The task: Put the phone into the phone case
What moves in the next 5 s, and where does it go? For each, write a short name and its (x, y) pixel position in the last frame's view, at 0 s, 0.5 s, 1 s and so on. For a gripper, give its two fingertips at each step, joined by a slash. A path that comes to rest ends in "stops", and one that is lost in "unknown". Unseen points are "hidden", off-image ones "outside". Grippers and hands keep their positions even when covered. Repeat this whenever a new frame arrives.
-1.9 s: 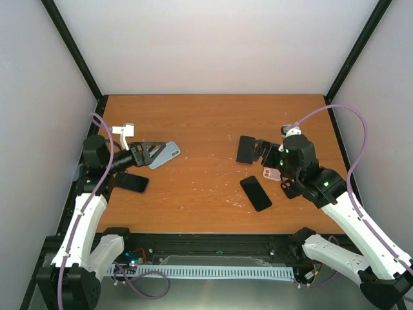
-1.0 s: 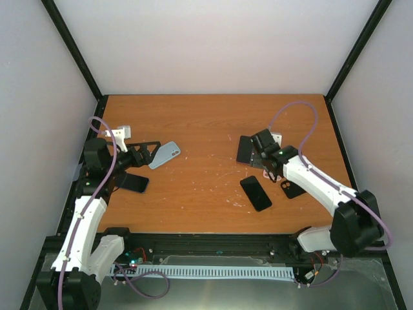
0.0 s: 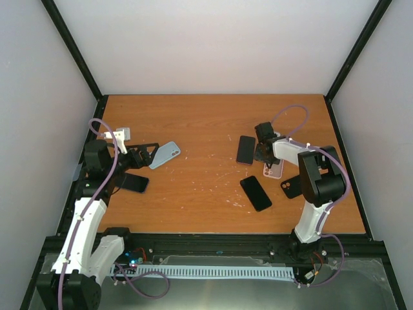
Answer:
pink phone case: (274, 164) (250, 174) (226, 183) (219, 187) stops
black phone: (256, 193) (256, 193) (256, 193) (256, 193) (256, 193) (254, 194) (252, 196) (250, 197) (248, 192) (246, 186) (238, 180)
robot's right gripper: (266, 157)/(267, 158) (252, 153)/(252, 153) (216, 180)/(216, 179) (206, 184)/(217, 180) (232, 182)/(256, 177) (242, 189)/(266, 187) (240, 193)/(263, 192) (240, 198)/(260, 196) (240, 198)/(258, 195) (242, 196)/(259, 194) (229, 178)/(246, 176)

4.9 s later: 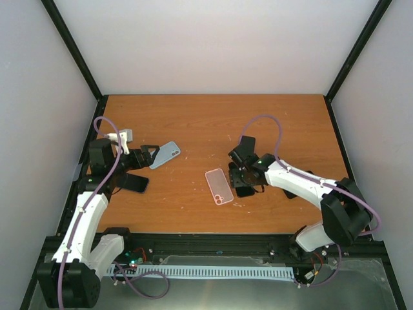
pink phone case: (219, 187) (219, 187) (219, 187) (219, 187) (221, 188) (221, 188) (219, 189) (214, 191) (210, 195) (205, 199) (204, 199)
black phone: (241, 180) (219, 181) (217, 183) (218, 184) (220, 187) (221, 188) (218, 189) (213, 191) (209, 195) (204, 199) (204, 199)
robot's left gripper: (141, 151)/(158, 148) (140, 151)/(158, 148) (141, 151)/(158, 148) (141, 151)/(158, 148) (141, 152)/(159, 148) (153, 158)/(164, 153) (181, 168)/(188, 165) (186, 174)/(191, 171) (187, 186)/(194, 181) (190, 179)/(195, 176) (191, 191)/(197, 187)
robot's right gripper: (232, 180)/(250, 178) (211, 183)/(227, 180) (208, 184)/(224, 181) (209, 186)/(224, 183) (211, 189)/(230, 185) (220, 186)/(234, 184) (223, 187)/(232, 187) (215, 188)/(221, 189) (215, 192)/(221, 194) (211, 198)/(217, 200) (208, 196)/(212, 197)

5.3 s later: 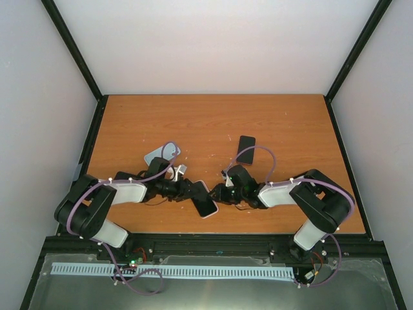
pink phone case: (204, 199) (203, 198) (203, 198) (204, 195) (203, 194) (203, 194) (201, 194) (200, 194) (201, 195) (203, 186) (204, 169)
black phone: (203, 199) (203, 198) (202, 198) (203, 195) (203, 194) (202, 194) (200, 194) (199, 194) (200, 195) (202, 185) (204, 169)
robot's left gripper: (195, 195)/(200, 191) (189, 191)/(196, 187) (191, 198)/(194, 196) (194, 191)/(199, 188) (195, 191)/(198, 190) (194, 194)/(195, 193) (192, 194)/(195, 193) (191, 195)/(194, 193) (192, 196)/(195, 194) (186, 175)/(195, 170) (185, 158)/(189, 161)
robot's right gripper: (208, 196)/(212, 197) (210, 197)/(214, 198) (209, 199)/(212, 199) (209, 197)/(213, 199) (209, 194)/(214, 196) (206, 192)/(211, 194) (204, 191)/(209, 194) (202, 191)/(205, 194) (203, 194)/(204, 195) (206, 186)/(207, 187) (211, 168)/(211, 168)

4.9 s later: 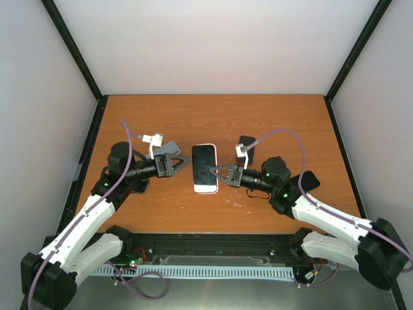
pink phone case: (205, 169) (201, 173) (196, 175) (197, 175) (201, 172) (201, 166) (203, 165) (203, 171) (203, 180) (204, 181) (211, 184)
black phone: (205, 169) (201, 173) (196, 175) (197, 175) (201, 172) (201, 166) (203, 165) (203, 171) (203, 180) (204, 181) (211, 184)
robot's left gripper: (183, 159)/(190, 159) (188, 163)/(185, 168) (186, 163)/(183, 165) (187, 163)/(187, 162) (188, 167)/(187, 164) (191, 177)/(191, 174) (193, 175)/(193, 174) (191, 171)/(195, 168) (192, 159)/(193, 158) (190, 159)/(194, 158) (174, 161)/(190, 158)
robot's right gripper: (210, 169)/(211, 169) (207, 173)/(207, 173) (202, 176)/(202, 176) (202, 176)/(202, 176) (206, 171)/(206, 172) (206, 163)/(206, 164) (207, 165)/(208, 166) (207, 171)/(208, 172) (207, 179)/(207, 180) (208, 180)/(208, 180) (213, 183)/(215, 183)

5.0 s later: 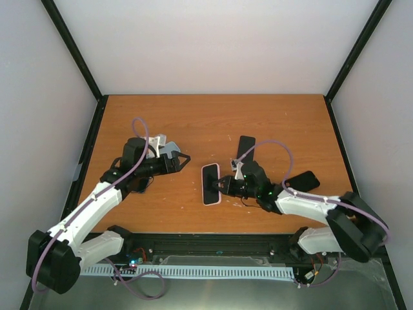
light blue phone case: (162, 155) (162, 155) (162, 155) (162, 155) (162, 155) (162, 155) (171, 160) (178, 162) stops
robot's left gripper: (174, 161)/(190, 158) (167, 167)/(185, 161) (160, 168)/(179, 159) (143, 152)/(160, 138) (140, 152)/(155, 138) (146, 150)/(161, 137) (157, 162)/(169, 151) (163, 169)/(177, 157) (158, 167)/(174, 156) (162, 166)/(177, 156) (136, 172)/(151, 154)
robot's right gripper: (213, 183)/(215, 184) (215, 183)/(218, 184) (217, 181)/(228, 185) (225, 176)/(244, 181) (232, 173)/(252, 177) (234, 173)/(254, 178) (234, 173)/(254, 178) (234, 174)/(254, 179) (256, 165)/(278, 175) (245, 149)/(265, 154) (240, 156)/(259, 160)

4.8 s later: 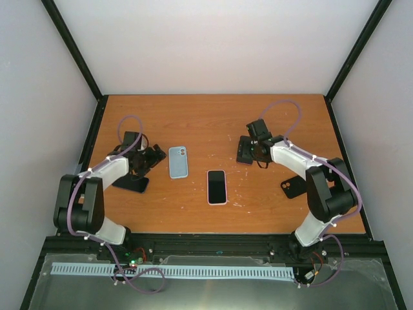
black phone with bluish edge: (130, 182) (130, 182) (131, 181) (130, 169) (129, 160) (131, 160) (138, 162) (147, 163) stops
robot's left gripper: (149, 169)/(164, 155) (129, 183)/(141, 163) (136, 193)/(147, 173) (142, 163)/(155, 146) (117, 152)/(133, 137) (117, 154)/(134, 142) (130, 164)/(146, 151) (135, 162)/(153, 152) (134, 164)/(152, 156) (138, 165)/(157, 158) (139, 165)/(155, 160)
robot's right gripper: (240, 151)/(259, 155) (237, 156)/(256, 160) (237, 157)/(256, 161) (238, 157)/(258, 160) (239, 160)/(258, 164) (239, 159)/(259, 163) (240, 159)/(259, 162) stops

